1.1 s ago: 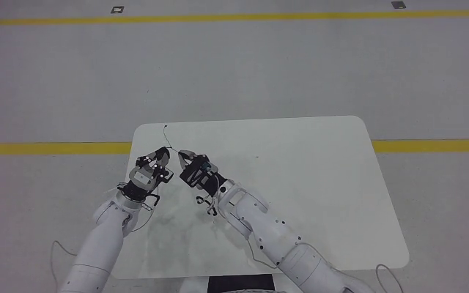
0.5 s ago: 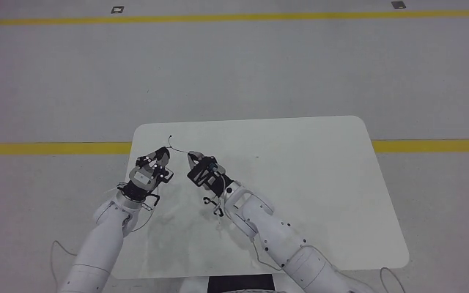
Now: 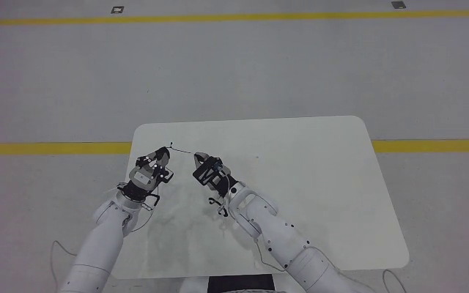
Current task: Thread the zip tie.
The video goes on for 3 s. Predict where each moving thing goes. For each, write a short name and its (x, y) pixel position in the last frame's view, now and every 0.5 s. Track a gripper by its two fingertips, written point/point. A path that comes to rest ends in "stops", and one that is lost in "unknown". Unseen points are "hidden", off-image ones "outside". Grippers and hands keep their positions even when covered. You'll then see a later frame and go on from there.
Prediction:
black zip tie: (180, 151) (182, 152) (184, 152) (184, 153) (184, 154) (185, 157) (187, 162)
robot's right gripper: (194, 155)/(194, 154) (195, 156)/(196, 155) (197, 157)/(197, 157) (200, 157)/(212, 148) (201, 168)/(237, 140) (224, 153)/(262, 132) (231, 148)/(269, 129)

